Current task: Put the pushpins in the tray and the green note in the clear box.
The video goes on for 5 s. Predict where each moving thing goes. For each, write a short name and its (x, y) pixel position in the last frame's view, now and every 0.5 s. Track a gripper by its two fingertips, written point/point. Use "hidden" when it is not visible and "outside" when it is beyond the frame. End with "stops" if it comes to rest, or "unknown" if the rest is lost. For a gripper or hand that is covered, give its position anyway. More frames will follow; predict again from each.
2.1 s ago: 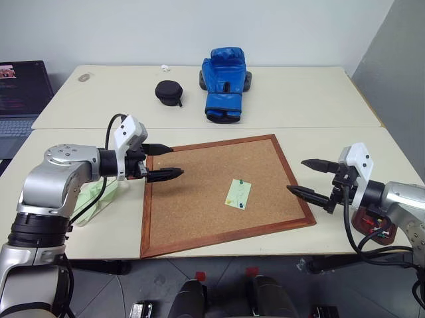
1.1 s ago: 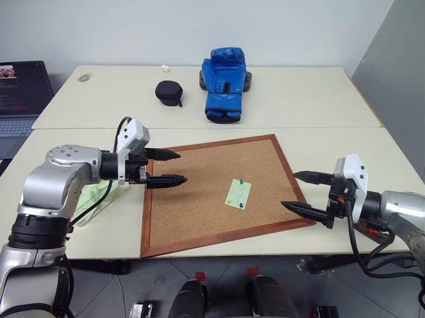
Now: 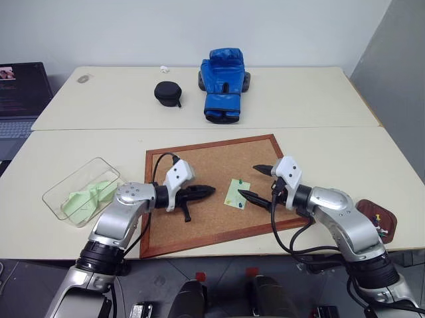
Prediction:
right gripper: (237, 189)/(252, 167) (232, 187)/(248, 167) (234, 183)/(240, 173) (234, 179)/(236, 175) (234, 177)/(235, 174) (231, 180)/(233, 178) (231, 182)/(232, 180) (231, 181)/(232, 179) (234, 177)/(236, 175) (236, 176)/(238, 173) (235, 174)/(237, 172)

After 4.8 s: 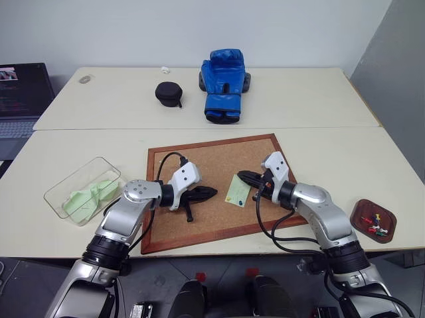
right gripper: (236, 174)/(238, 172) (234, 174)/(236, 172) (235, 172)/(236, 169) (237, 169)/(238, 166) (289, 171)/(291, 169) (355, 190)/(357, 188) (369, 205)/(372, 202) (368, 200)/(382, 200) (298, 190)/(311, 180) (252, 206)/(258, 191) (237, 209)/(241, 194)

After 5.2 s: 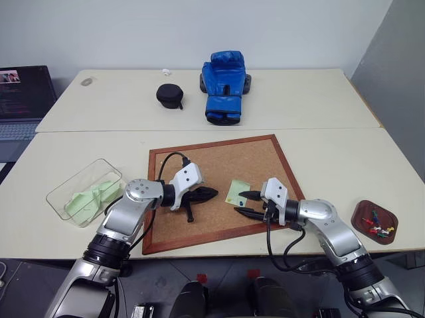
blue pushpin: (241, 203) hidden hidden hidden hidden hidden hidden hidden hidden (377, 218) (377, 218)
right gripper: (234, 208)/(238, 194) (235, 202)/(238, 191) (237, 195)/(239, 188) (239, 187)/(240, 185) (312, 174)/(314, 172) (368, 201)/(370, 199) (373, 211)/(377, 208) (327, 209)/(333, 198) (282, 208)/(289, 188) (239, 210)/(246, 184) (228, 207)/(234, 188)

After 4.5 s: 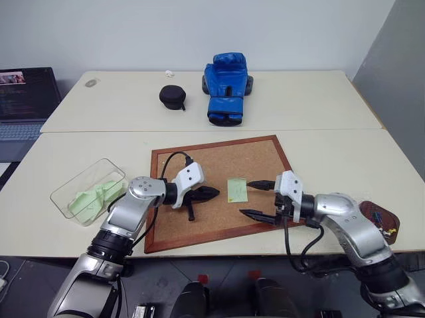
green paper note: (236, 190) (236, 190) (236, 190) (236, 190) (241, 180) (245, 187) (236, 179) (237, 168) (242, 169) (232, 186) hidden
left gripper: (220, 192)/(219, 191) (219, 192)/(218, 191) (218, 193)/(217, 191) (218, 193)/(218, 191) (218, 188)/(217, 186) (218, 170)/(213, 165) (226, 173)/(217, 162) (233, 179)/(223, 168) (245, 166)/(237, 158) (245, 175)/(238, 164) (259, 191)/(256, 172)
right gripper: (239, 210)/(246, 184) (228, 207)/(234, 188) (220, 203)/(224, 191) (222, 199)/(223, 194) (225, 182)/(226, 180) (230, 177)/(231, 174) (233, 163)/(234, 159) (232, 149)/(233, 145) (230, 150)/(230, 147) (242, 154)/(244, 151) (296, 174)/(298, 171)

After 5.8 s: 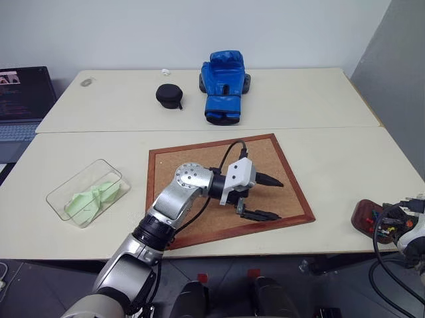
green paper note: hidden hidden hidden hidden (232, 185) (233, 185) (234, 185) (234, 185) (233, 183) (231, 171) (230, 160)
left gripper: (282, 217)/(284, 185) (281, 217)/(284, 186) (281, 217)/(283, 186) (280, 217)/(282, 185) (261, 200)/(258, 172) (223, 193)/(214, 172) (223, 197)/(218, 173) (229, 198)/(230, 176) (230, 193)/(232, 180) (228, 179)/(228, 170) (227, 164)/(225, 160)
right gripper: (381, 207)/(384, 204) (378, 208)/(384, 206) (374, 208)/(384, 208) (371, 208)/(385, 211) (328, 191)/(347, 180) (274, 196)/(290, 171) (265, 195)/(280, 169) (269, 195)/(286, 171) (270, 193)/(289, 168) (264, 191)/(282, 165) (258, 190)/(275, 162)

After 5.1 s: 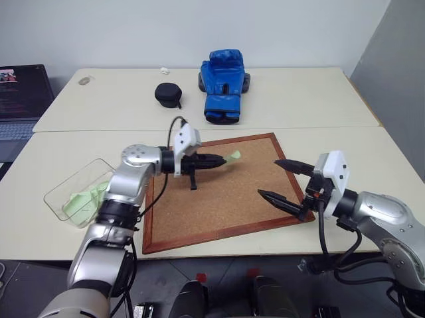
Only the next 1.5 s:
green paper note: (229, 158) (188, 162) (142, 176) (97, 189)
left gripper: (226, 161)/(224, 158) (184, 159)/(177, 160) (139, 164)/(128, 169) (94, 168)/(78, 179)
right gripper: (257, 190)/(274, 162) (245, 188)/(258, 158) (234, 186)/(245, 153) (224, 184)/(232, 149)

